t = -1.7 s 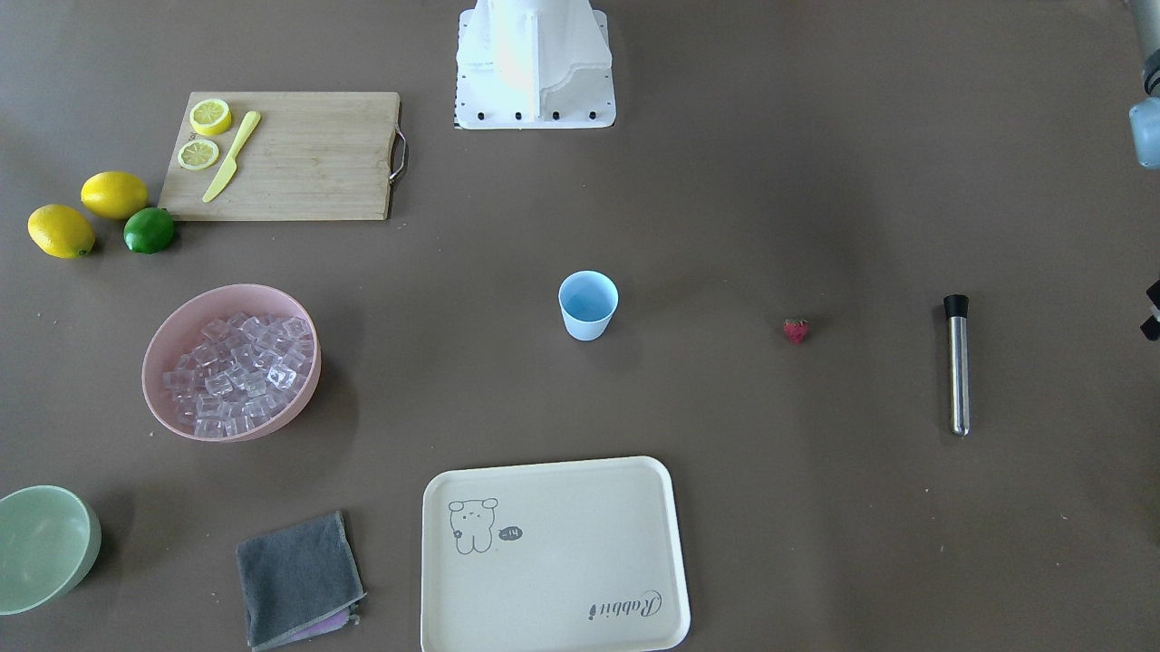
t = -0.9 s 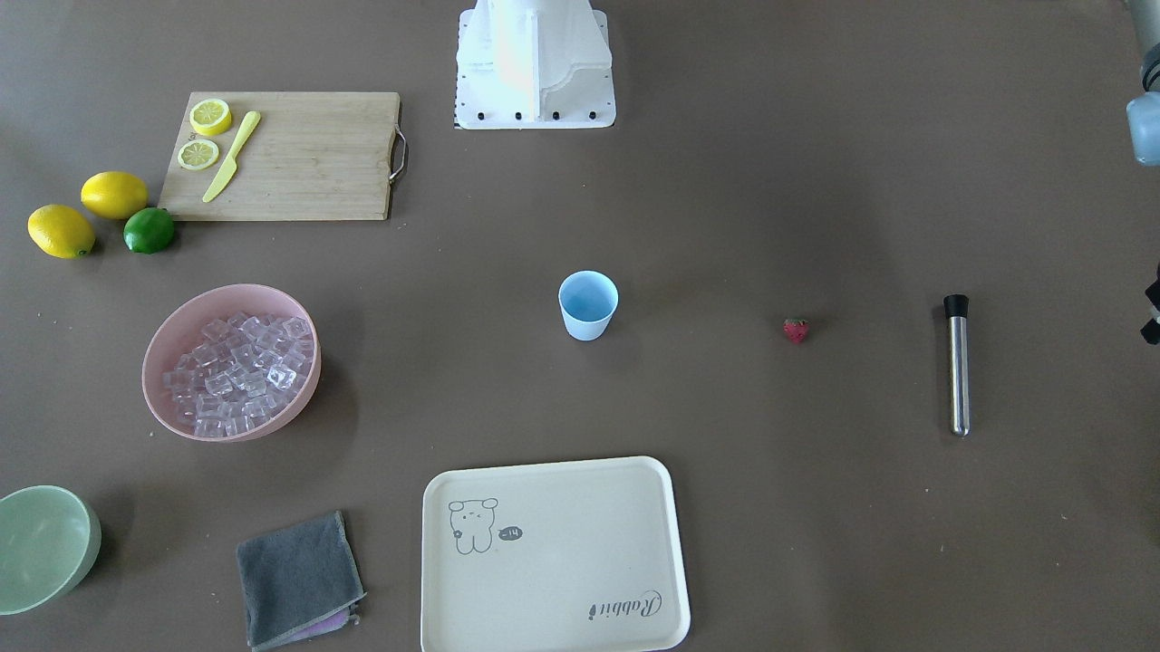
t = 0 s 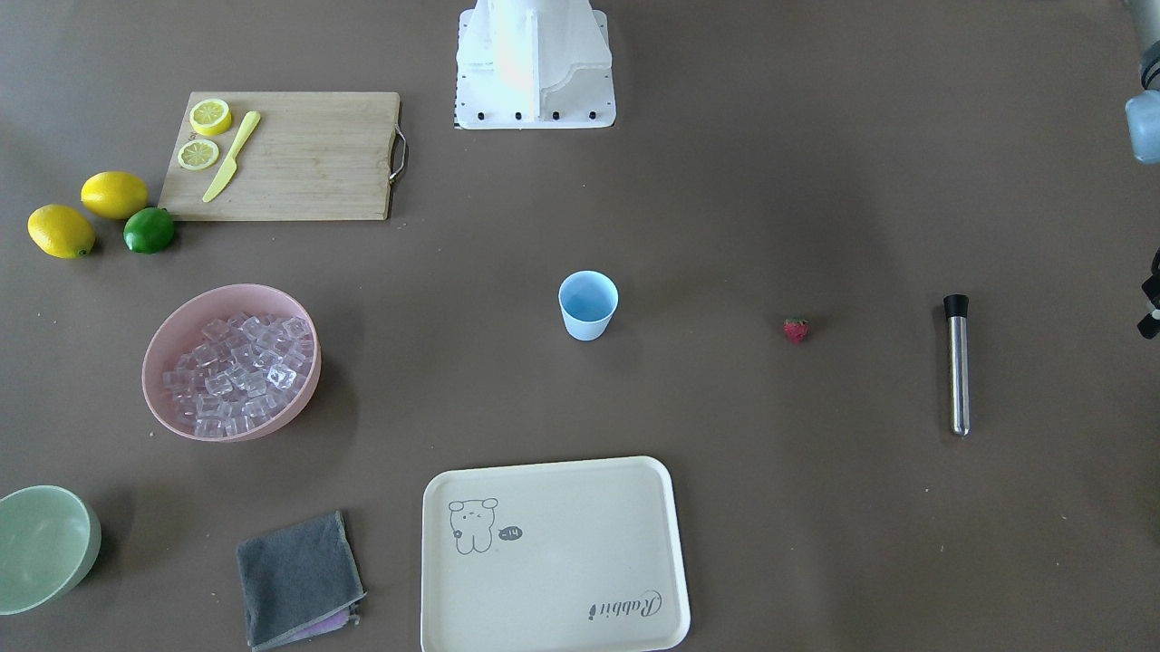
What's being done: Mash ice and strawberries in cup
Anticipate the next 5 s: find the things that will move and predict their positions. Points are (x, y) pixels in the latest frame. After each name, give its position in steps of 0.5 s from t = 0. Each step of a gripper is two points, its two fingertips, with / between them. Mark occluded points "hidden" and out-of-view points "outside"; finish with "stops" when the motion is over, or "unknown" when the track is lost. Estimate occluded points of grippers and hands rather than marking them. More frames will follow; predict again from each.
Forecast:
robot's left gripper: outside/(1148, 332) outside/(1147, 332) outside/(1147, 332) outside/(1147, 333) outside/(1147, 336) outside/(1144, 337) outside/(1140, 343) outside/(1128, 345) stops
robot's right gripper: outside outside outside outside (71, 383)/outside (134, 384)/(49, 400) (221, 389)/(141, 398) (235, 394)/(155, 402) (251, 395)/(172, 403) (252, 406)/(173, 413) (257, 408)/(178, 414)

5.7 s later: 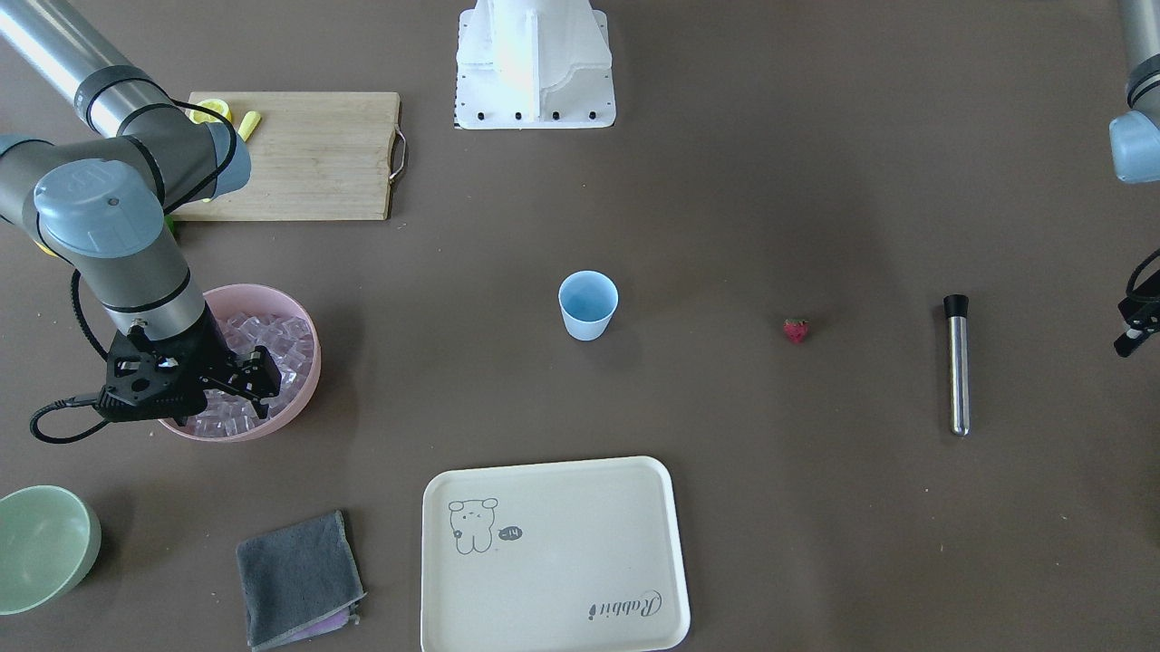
clear ice cube: (219, 420) (220, 421) (221, 421) (220, 421) (216, 414) (211, 407) (305, 377) (416, 343) (527, 310) (581, 287) (592, 279)
robot's right gripper: (262, 413)/(188, 420) (255, 418)/(190, 424) (248, 422)/(199, 426) (247, 422)/(207, 425) (247, 421)/(208, 425) (237, 408)/(196, 412) (257, 382)/(213, 386) (373, 348)/(330, 351) (545, 306)/(505, 308) (604, 281)/(568, 282) (609, 273)/(575, 274)

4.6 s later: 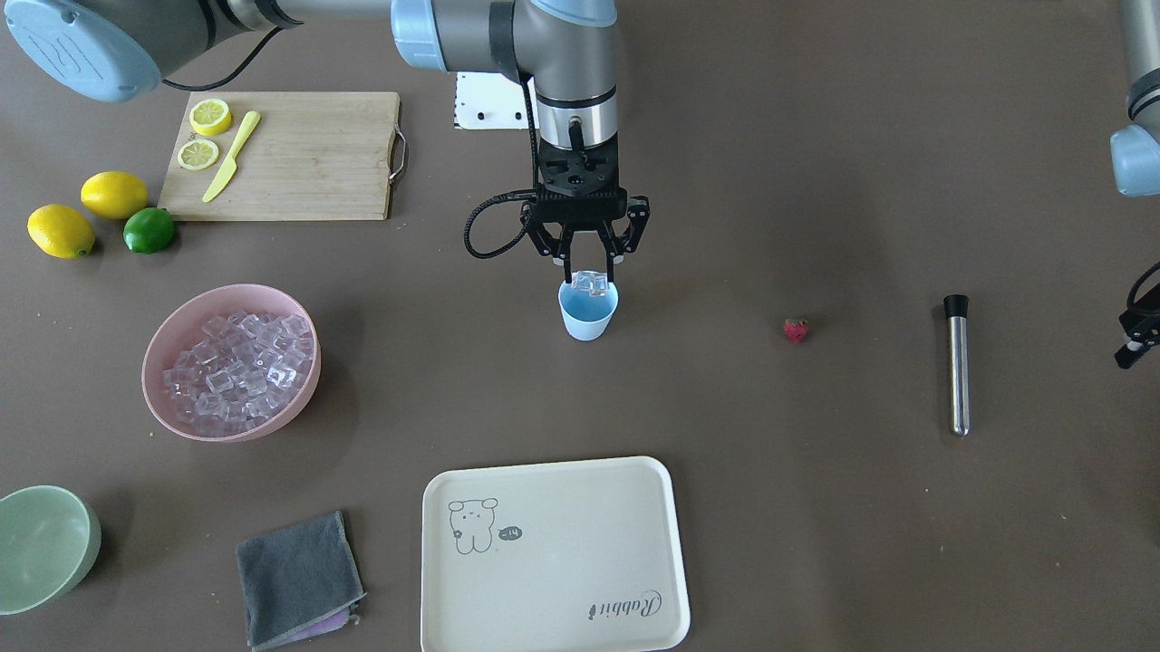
robot's right gripper: (607, 279)/(571, 281) (609, 273)/(575, 274) (607, 278)/(573, 278) (604, 281)/(570, 282) (607, 286)/(568, 287) (624, 283)/(555, 285) (602, 308)/(527, 312) (547, 337)/(468, 343) (480, 365)/(395, 375) (379, 395)/(287, 413) (283, 394)/(192, 420)

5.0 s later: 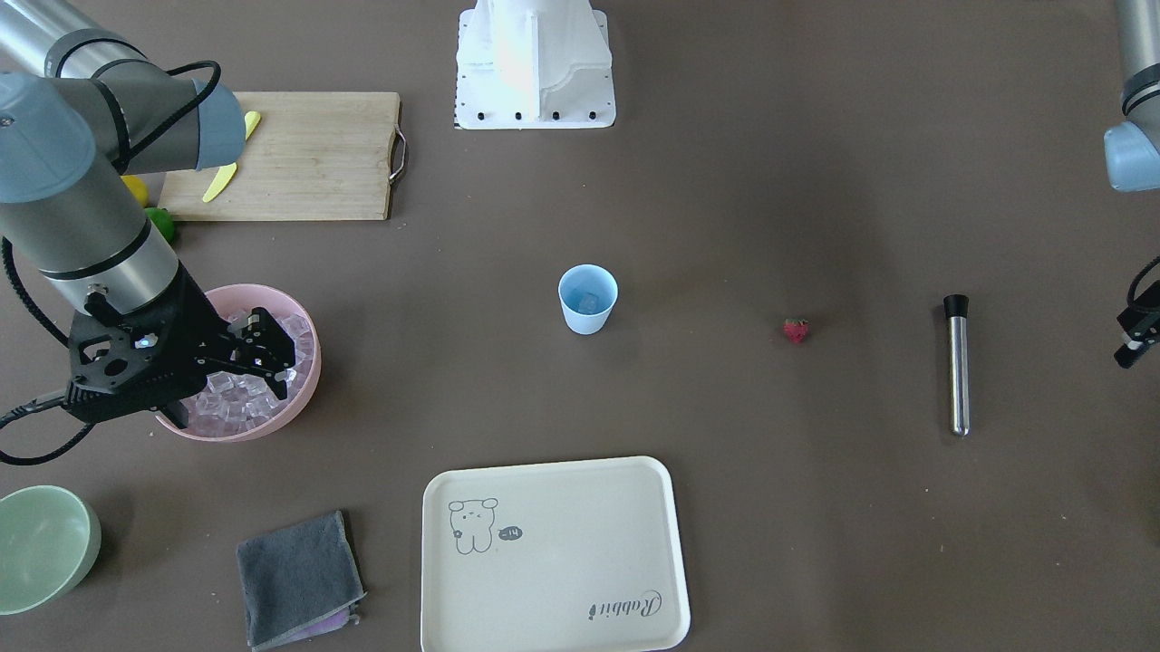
robot's right gripper: (283, 394)/(192, 420) (230, 391)/(145, 419) (217, 391)/(132, 419) (209, 390)/(125, 417) (202, 389)/(119, 418) (186, 386)/(104, 415) (170, 389)/(90, 416) (200, 388)/(121, 414) (257, 374)/(183, 398) stops

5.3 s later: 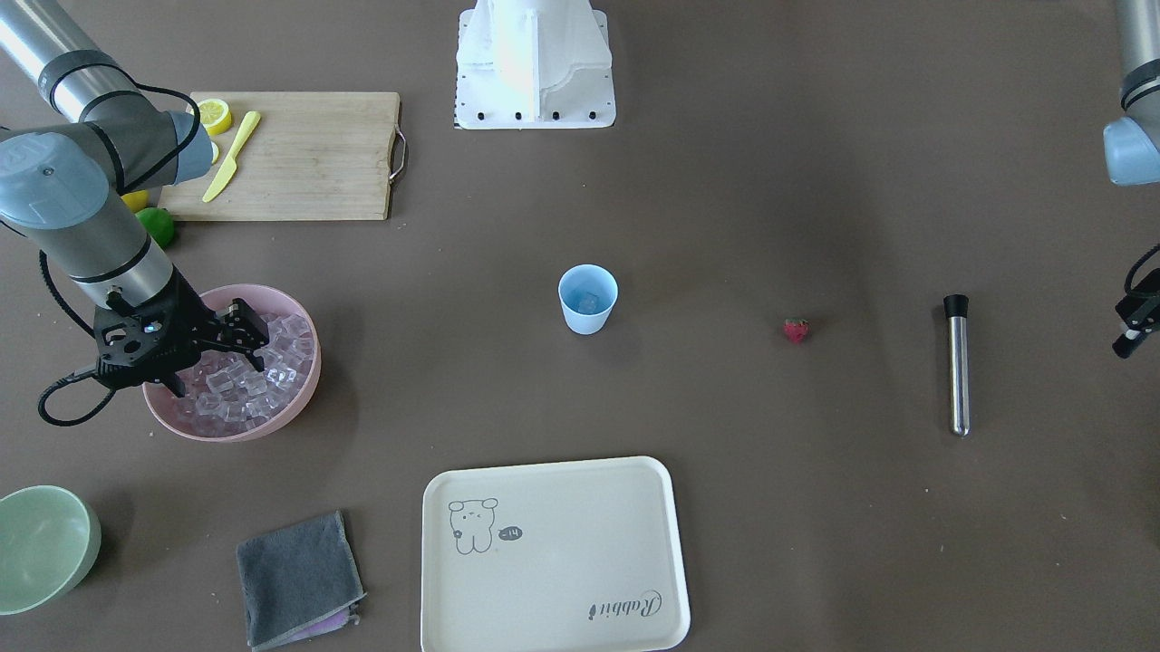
clear ice cube: (225, 379) (224, 379) (223, 379) (224, 377) (227, 375) (361, 333) (496, 292) (577, 271) (586, 277) (595, 283) (595, 289)
robot's right gripper: (259, 368)/(187, 391) (254, 365)/(181, 388) (255, 369)/(187, 389) (247, 375)/(206, 388) (249, 371)/(211, 383) (296, 340)/(255, 352) (497, 286)/(455, 294) (615, 269)/(577, 273) (615, 293)/(579, 297) stops

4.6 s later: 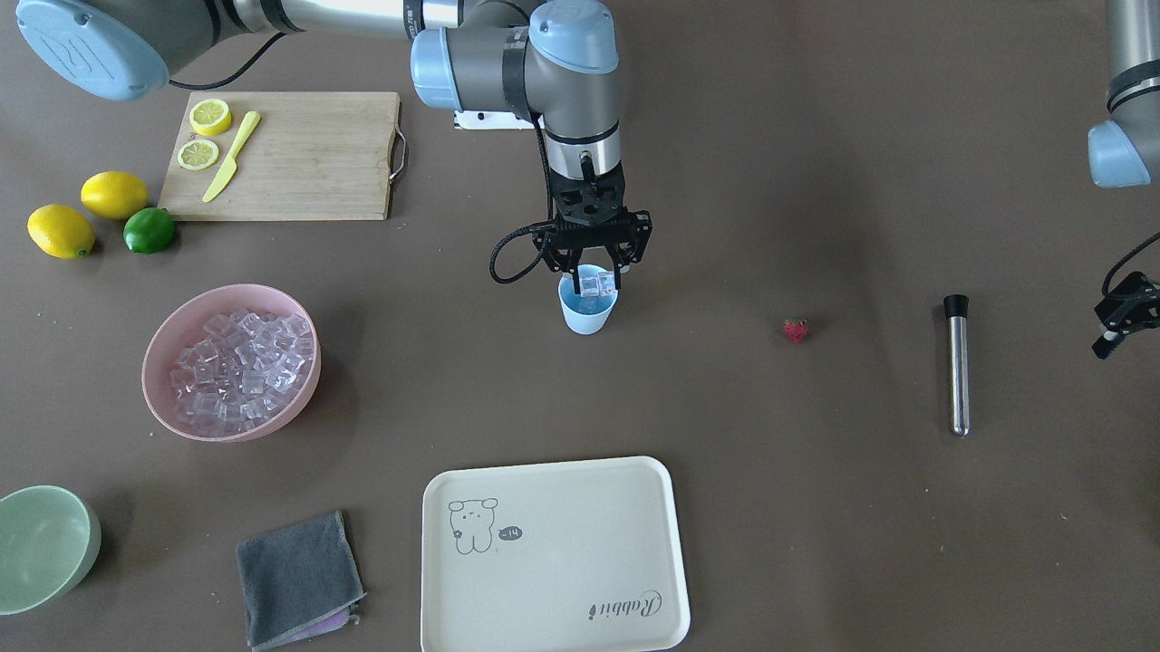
robot's left gripper: outside/(1103, 353) outside/(1103, 352) outside/(1103, 353) outside/(1103, 353) (1158, 382)/(1082, 363) (1037, 374)/(968, 358) (883, 354)/(821, 342) (831, 348)/(771, 337) (827, 339)/(768, 329) (816, 335)/(763, 326) (806, 337)/(775, 333)
robot's right gripper: (614, 287)/(580, 291) (613, 293)/(578, 297) (610, 294)/(575, 297) (617, 288)/(553, 294) (599, 285)/(528, 294) (397, 330)/(317, 346) (133, 389)/(38, 416) outside outside outside outside

